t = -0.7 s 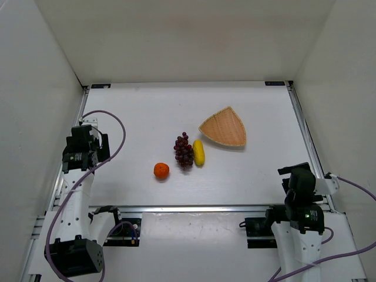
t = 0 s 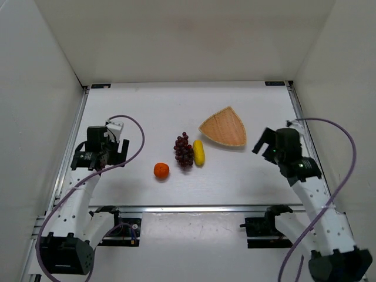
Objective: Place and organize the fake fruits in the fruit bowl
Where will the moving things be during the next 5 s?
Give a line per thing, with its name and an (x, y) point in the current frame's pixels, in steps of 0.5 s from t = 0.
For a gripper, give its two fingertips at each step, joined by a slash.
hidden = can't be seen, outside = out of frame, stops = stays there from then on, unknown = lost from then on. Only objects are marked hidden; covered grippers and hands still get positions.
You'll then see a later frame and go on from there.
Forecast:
yellow banana-like fruit: (199, 152) (199, 152) (199, 153) (209, 143) (225, 123) (224, 129) (224, 129) (228, 129) hidden hidden (232, 128)
orange: (162, 170) (162, 170) (162, 170) (161, 170) (161, 170) (163, 156) (188, 133) (216, 128) hidden hidden (220, 130)
bunch of dark red grapes: (184, 151) (184, 151) (183, 152) (184, 152) (184, 152) (185, 151) (185, 151) (185, 151) (185, 151) (185, 150) (193, 139)
robot's left gripper: (101, 154)/(122, 158) (127, 151)/(143, 162) (139, 156)/(153, 170) (151, 158)/(164, 171) (154, 163)/(166, 176) (156, 165)/(165, 175) (180, 109)/(192, 119) (211, 122)/(221, 134) (176, 106)/(191, 119) (119, 123)/(138, 131) (118, 126)/(137, 132)
robot's right gripper: (256, 146)/(275, 156) (198, 149)/(213, 148) (194, 153)/(206, 152) (201, 143)/(210, 143) (220, 123)/(232, 126) (221, 118)/(238, 121) (242, 130)/(258, 137) (257, 135)/(273, 145) (210, 151)/(228, 147) (178, 159)/(193, 151) (184, 153)/(188, 151)

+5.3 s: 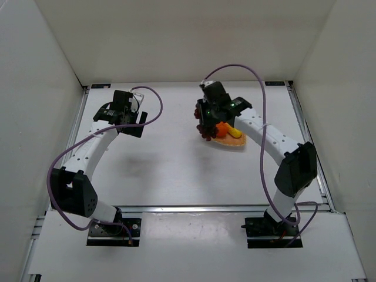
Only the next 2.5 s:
bunch of dark red grapes: (206, 123) (216, 125) (216, 129) stops
robot's left gripper: (119, 127)/(138, 133) (119, 127)/(138, 133) (118, 129)/(137, 135) (98, 145)/(118, 147) (92, 156)/(113, 155) (94, 157)/(114, 155)
robot's right gripper: (200, 123)/(205, 122) (209, 130)/(220, 128) (211, 120)/(230, 117) (273, 156)/(291, 169) (270, 162)/(285, 178) (271, 161)/(285, 177)

